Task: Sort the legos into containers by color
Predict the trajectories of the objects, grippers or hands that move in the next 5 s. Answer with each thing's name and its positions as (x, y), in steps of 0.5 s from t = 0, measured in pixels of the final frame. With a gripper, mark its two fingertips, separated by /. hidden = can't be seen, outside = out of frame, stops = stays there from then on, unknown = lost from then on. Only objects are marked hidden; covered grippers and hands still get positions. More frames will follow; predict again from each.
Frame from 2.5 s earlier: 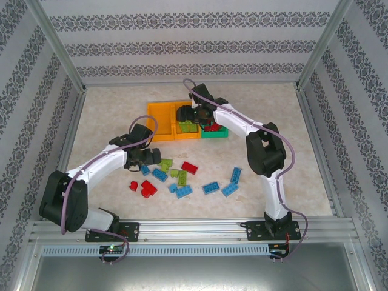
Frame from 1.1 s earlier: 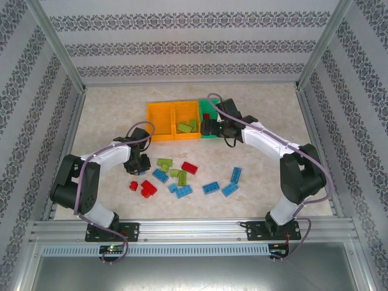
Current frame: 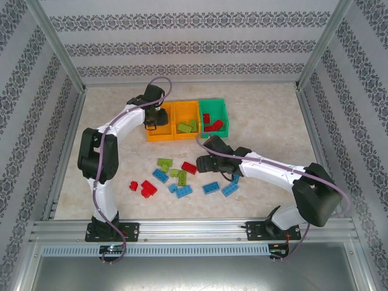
long lime lego brick: (182, 178) (182, 178) hidden hidden hidden hidden hidden (181, 124) stops
robot's left gripper: (158, 122)/(163, 121) (157, 120)/(167, 119) (155, 122)/(167, 120) (154, 124)/(167, 123) (150, 131)/(164, 129) (146, 144)/(166, 144) (156, 155)/(175, 161) (166, 162)/(180, 169) (170, 170)/(182, 176) (170, 172)/(182, 177) (171, 173)/(179, 176)
robot's right gripper: (201, 165)/(218, 163) (179, 175)/(195, 173) (176, 182)/(191, 179) (180, 181)/(190, 179) (183, 172)/(190, 171) (192, 136)/(198, 136) (184, 118)/(189, 120) (181, 116)/(189, 119) (178, 115)/(190, 120) (178, 106)/(190, 111) (185, 111)/(197, 117)

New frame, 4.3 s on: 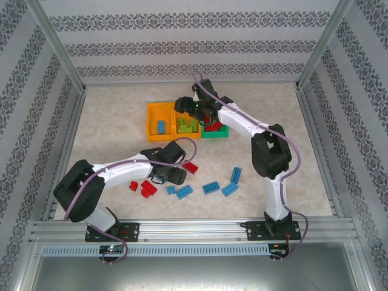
long red lego brick: (189, 167) (189, 167) (189, 167) (190, 167) (190, 167) (190, 167) (190, 167) (190, 167) (190, 153) (209, 123) hidden
robot's left gripper: (169, 173)/(181, 178) (171, 172)/(180, 175) (173, 172)/(179, 174) (183, 144)/(189, 146) (183, 126)/(189, 127) (187, 116)/(193, 117) (181, 115)/(195, 116) (176, 116)/(196, 115) (169, 121)/(189, 120) (159, 134)/(180, 133) (148, 145)/(169, 145)
robot's right gripper: (177, 108)/(189, 113) (181, 110)/(194, 115) (189, 109)/(201, 115) (205, 134)/(219, 137) (207, 160)/(221, 157) (199, 172)/(212, 164) (189, 173)/(200, 162) (188, 173)/(195, 165) (190, 160)/(194, 155) (205, 128)/(211, 127) (212, 117)/(217, 119)

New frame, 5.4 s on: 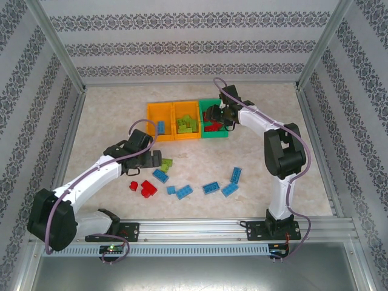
robot's left gripper: (134, 160)/(156, 159) (121, 180)/(142, 175) (122, 187)/(139, 183) (127, 188)/(139, 184) (131, 187)/(138, 185) (133, 185)/(138, 184) (136, 177)/(141, 176) (152, 163)/(156, 163) (193, 140)/(198, 141) (215, 121)/(219, 122) (210, 119)/(214, 119)
robot's right gripper: (209, 117)/(219, 120) (208, 115)/(219, 119) (207, 114)/(219, 119) (207, 115)/(219, 120) (207, 115)/(220, 120) (207, 115)/(220, 120) (205, 113)/(217, 118) (210, 114)/(222, 120) (235, 133)/(247, 139) (237, 149)/(249, 156) (232, 164)/(245, 169)

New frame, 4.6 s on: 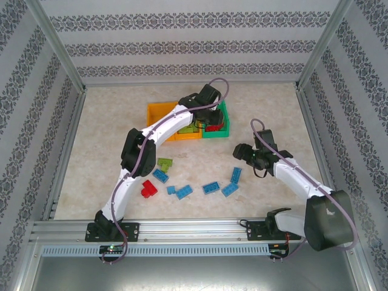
long blue lego brick: (236, 175) (236, 175) (229, 165) (222, 155) (215, 145) (182, 123) (161, 111) (156, 124) (158, 130) stops
robot's left gripper: (214, 120)/(218, 120) (210, 118)/(216, 119) (205, 119)/(220, 120) (200, 114)/(219, 114) (158, 126)/(178, 124) (130, 137)/(150, 130) (126, 148)/(146, 140) (129, 149)/(148, 142) (129, 150)/(148, 142) (129, 152)/(148, 145) (129, 156)/(149, 149)
robot's right gripper: (237, 153)/(250, 160) (230, 167)/(243, 172) (233, 173)/(241, 176) (233, 165)/(239, 167) (212, 142)/(218, 144) (179, 119)/(183, 121) (158, 108)/(162, 110) (153, 110)/(161, 115) (158, 113)/(168, 118) (189, 115)/(201, 116) (194, 124)/(202, 124)

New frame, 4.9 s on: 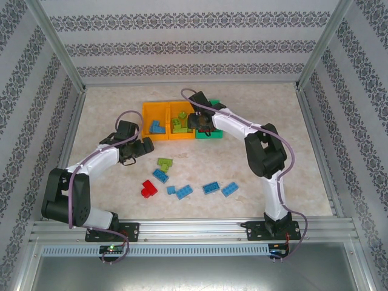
short blue lego brick: (155, 126) (164, 134) (169, 138) hidden hidden (170, 139) stops
long lime lego brick: (176, 124) (187, 131) (193, 135) (193, 136) (193, 136) (193, 136) (193, 136) (193, 136) hidden (193, 136) (193, 136)
small lime lego brick: (182, 115) (192, 122) (198, 126) (199, 127) (199, 127) (199, 127) (199, 127) (199, 127) hidden hidden hidden
long blue lego brick: (158, 130) (169, 138) (175, 143) hidden hidden hidden (176, 144) stops
small lime lego brick: (165, 168) (165, 168) (165, 168) (165, 168) (165, 168) (165, 168) hidden hidden hidden hidden (199, 133)
orange bin: (155, 121) (165, 128) (171, 133) stops
orange bin: (182, 120) (192, 128) (198, 132) stops
green bin: (209, 119) (220, 126) (226, 131) stops
robot's left gripper: (130, 155)/(149, 147) (129, 156)/(149, 148) (129, 162)/(148, 154) (129, 162)/(149, 155) (129, 164)/(148, 156) (128, 164)/(147, 156) (128, 164)/(147, 156) (128, 164)/(147, 156) (129, 163)/(148, 156) (138, 165)/(159, 163) (168, 172)/(186, 183)
robot's right gripper: (193, 124)/(204, 124) (202, 128)/(206, 128) (212, 139)/(218, 139) (198, 138)/(212, 137) (165, 163)/(180, 162) (161, 167)/(174, 166) (164, 170)/(171, 169) (169, 171)/(174, 171) (189, 151)/(194, 151) (198, 131)/(203, 131) (193, 128)/(205, 129)

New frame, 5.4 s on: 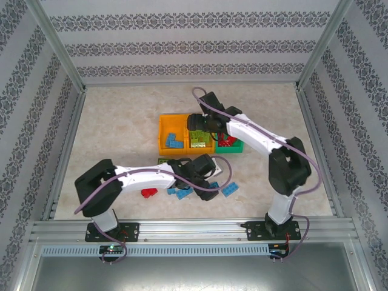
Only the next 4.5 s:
long blue lego brick: (211, 187) (211, 187) hidden hidden hidden hidden hidden hidden (180, 136) hidden
robot's left gripper: (200, 174)/(213, 191) (207, 180)/(214, 192) (208, 179)/(211, 185) (180, 139)/(186, 142) (172, 132)/(178, 133) (165, 132)/(184, 134) (159, 133)/(180, 135) (156, 136)/(177, 138) (150, 143)/(171, 144) (143, 152)/(164, 152)
robot's right gripper: (192, 125)/(209, 126) (219, 126)/(237, 131) (233, 140)/(251, 146) (233, 158)/(249, 163) (225, 178)/(241, 183) (223, 189)/(239, 194) (223, 190)/(238, 194) (226, 188)/(237, 190) (220, 175)/(225, 176) (183, 142)/(188, 142)

